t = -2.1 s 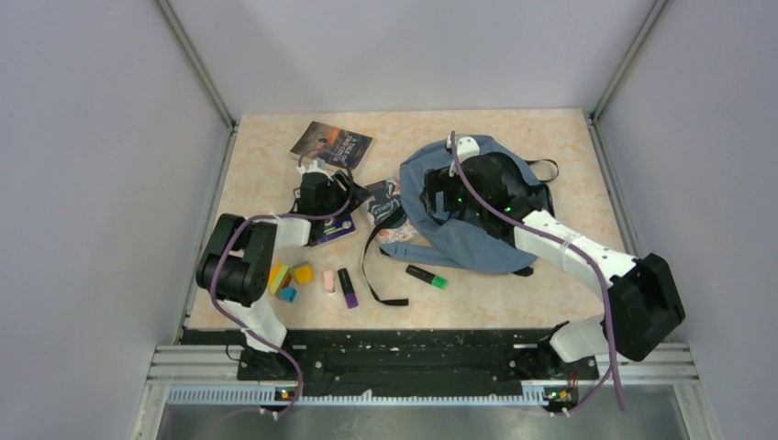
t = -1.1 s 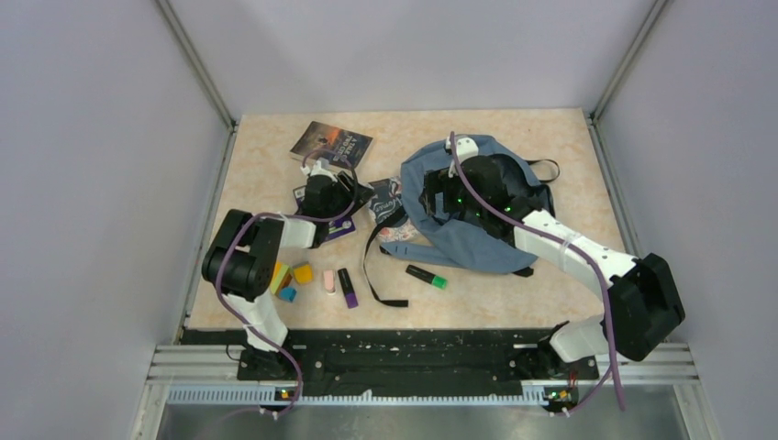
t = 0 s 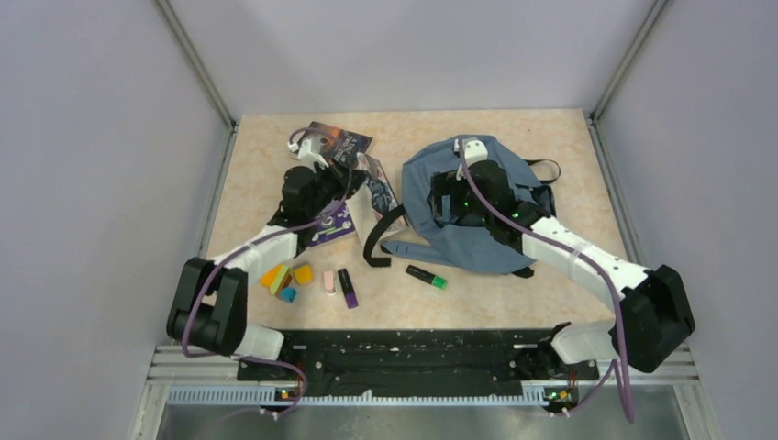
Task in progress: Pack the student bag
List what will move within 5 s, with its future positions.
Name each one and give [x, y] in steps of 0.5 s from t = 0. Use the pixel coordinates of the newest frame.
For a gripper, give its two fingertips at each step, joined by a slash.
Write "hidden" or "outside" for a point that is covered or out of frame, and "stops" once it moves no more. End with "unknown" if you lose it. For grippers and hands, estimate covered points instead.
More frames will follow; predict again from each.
floral Little Women book: [378, 197] [376, 191] [378, 189] [383, 189] [388, 189] [397, 190] [394, 202] [395, 212] [393, 210] [450, 180] [509, 162]
robot's left gripper: [367, 172]/[367, 172] [359, 164]/[359, 164] [366, 167]/[366, 167] [377, 175]/[377, 175] [367, 175]/[367, 175] [359, 172]/[378, 185] [384, 192]/[390, 211] [386, 211]/[387, 215] [385, 211]/[386, 216] [382, 201]/[395, 220] [440, 212]/[455, 230]
robot's right gripper: [428, 198]/[460, 190] [416, 197]/[445, 185] [400, 217]/[417, 201] [393, 233]/[403, 216] [407, 217]/[408, 215] [417, 221]/[419, 218] [418, 237]/[419, 233] [413, 241]/[418, 217] [392, 246]/[395, 225] [416, 209]/[420, 206] [532, 173]/[538, 174]

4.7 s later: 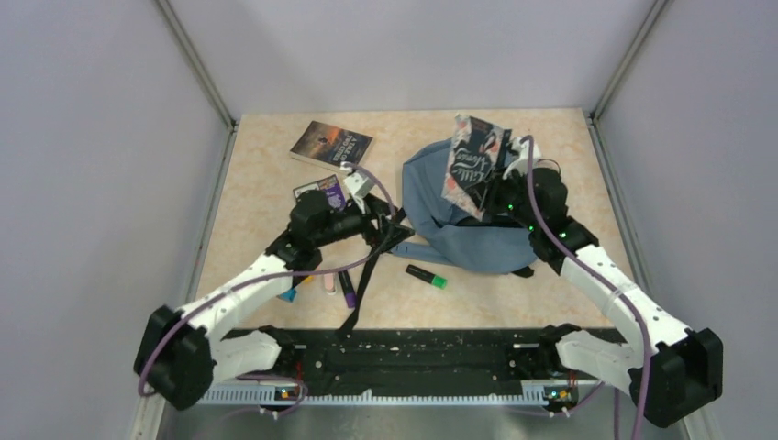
floral Little Women book: [475, 167] [532, 159] [568, 154] [557, 158] [522, 172] [482, 204] [481, 213] [486, 207] [484, 198] [472, 191] [467, 189]
blue backpack: [475, 204] [476, 204] [475, 204] [470, 202] [456, 198] stops
robot's left gripper: [399, 211]/[414, 230] [467, 199]/[481, 219] [494, 216]/[495, 216] [473, 190]/[473, 190] [450, 170]/[450, 170] [456, 150]/[456, 150] [458, 139]/[458, 139] [461, 146]/[461, 146] stops
robot's right gripper: [467, 187]/[473, 186] [548, 176]/[555, 178] [553, 176]/[560, 178] [540, 180]/[547, 180] [506, 195]/[511, 194] [469, 228]/[471, 228] [466, 234]/[468, 237] [474, 213]/[474, 218] [475, 194]/[475, 199] [460, 185]/[460, 190] [447, 198]/[448, 202]

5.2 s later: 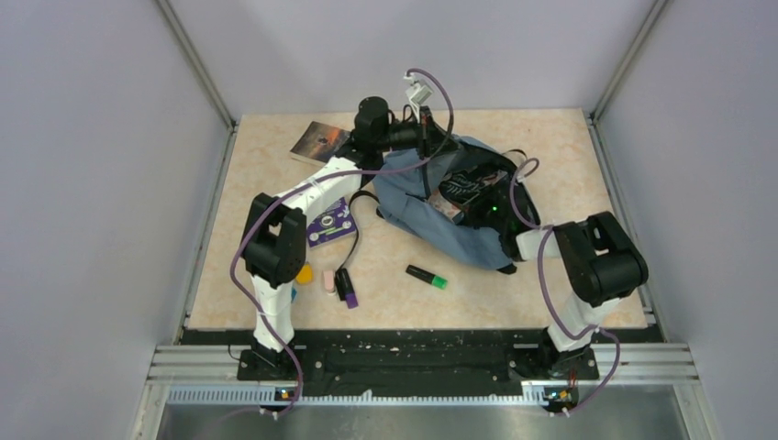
robot's left gripper: [462, 145]/[462, 145] [461, 141]/[461, 141] [456, 134]/[456, 134] [447, 137]/[448, 137] [389, 160]/[412, 168] [321, 207]/[351, 202] [294, 225]/[320, 210] [296, 233]/[318, 216] [305, 227]/[319, 215] [309, 227]/[316, 220] [311, 228]/[317, 222]
robot's right gripper: [447, 198]/[449, 202] [437, 174]/[439, 177] [442, 170]/[456, 183] [466, 176]/[487, 189] [486, 194]/[514, 201] [491, 203]/[521, 204] [420, 201]/[444, 192] [351, 208]/[370, 199] [331, 198]/[347, 192] [327, 201]/[340, 197] [326, 211]/[333, 210]

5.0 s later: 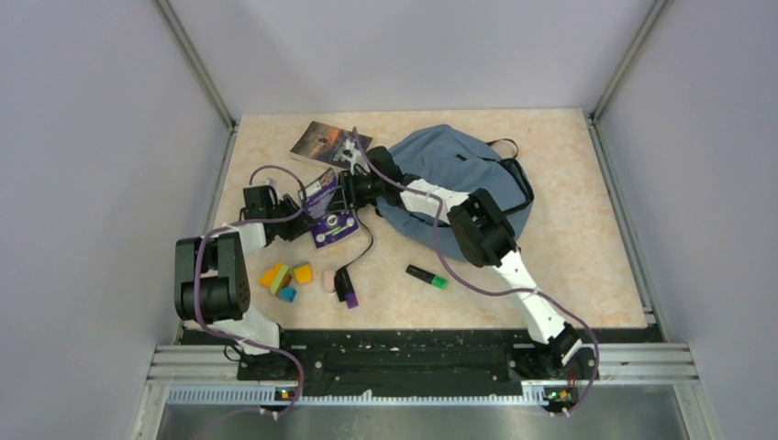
purple book: [328, 209] [331, 211] [340, 198] [349, 202] [347, 213] [341, 214] [344, 224] [345, 229] [355, 211] [435, 177] [498, 172]
robot's left gripper: [311, 228]/[317, 222] [299, 213]/[312, 204] [286, 200]/[308, 195] [307, 196]/[323, 201] [323, 199]/[333, 206] [335, 203]/[337, 204] [338, 212]/[339, 215] [340, 217]/[341, 221] [333, 210]/[343, 224] [360, 222]/[379, 236] [440, 214]/[459, 231]
robot's right gripper: [325, 213]/[331, 212] [327, 219]/[329, 219] [338, 196]/[339, 195] [353, 211]/[353, 209] [349, 215]/[349, 213] [350, 222]/[354, 209] [366, 225]/[373, 198] [348, 240]/[346, 230] [350, 227]/[350, 224] [433, 173]/[437, 173] [544, 154]/[548, 156]

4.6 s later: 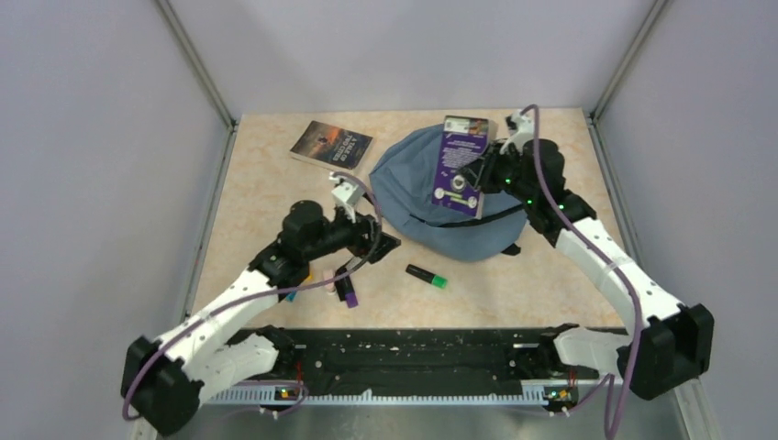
purple book: [463, 167] [512, 174] [560, 181] [558, 205] [515, 237] [497, 227] [504, 206] [488, 204] [475, 202] [469, 199] [468, 198]
robot's left gripper: [380, 226]/[400, 240] [457, 203]/[476, 221] [473, 204]/[492, 224] [474, 195]/[474, 195] [468, 175]/[468, 175] [466, 181]/[466, 181] [467, 184]/[467, 184] [467, 183]/[467, 183] [468, 177]/[468, 177] stops
robot's right gripper: [462, 169]/[465, 169] [550, 161]/[555, 162] [570, 175]/[576, 177] [560, 206]/[564, 208] [511, 240]/[515, 242] [494, 226]/[495, 229] [502, 203]/[503, 207] [480, 212]/[481, 215] [464, 185]/[465, 188] [451, 176]/[459, 184] [458, 181]/[479, 192]

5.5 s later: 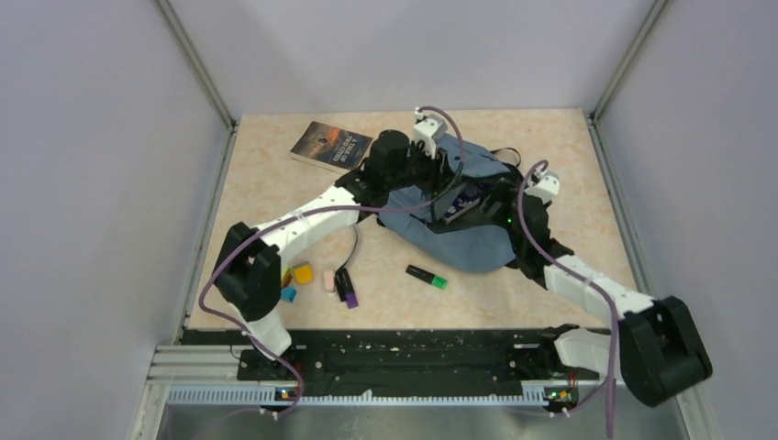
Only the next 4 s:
robot's left gripper: [449, 171]/[459, 177] [366, 165]/[392, 169] [336, 176]/[356, 162] [338, 178]/[349, 159] [344, 171]/[347, 165] [337, 172]/[337, 171] [317, 189]/[318, 188] [308, 181]/[320, 168] [314, 180]/[325, 167]
robot's right gripper: [484, 193]/[510, 204] [509, 203]/[536, 214] [511, 207]/[539, 218] [509, 208]/[537, 218] [513, 207]/[540, 217] [514, 207]/[542, 216] [451, 194]/[477, 192] [369, 160]/[390, 154] [351, 167]/[369, 162]

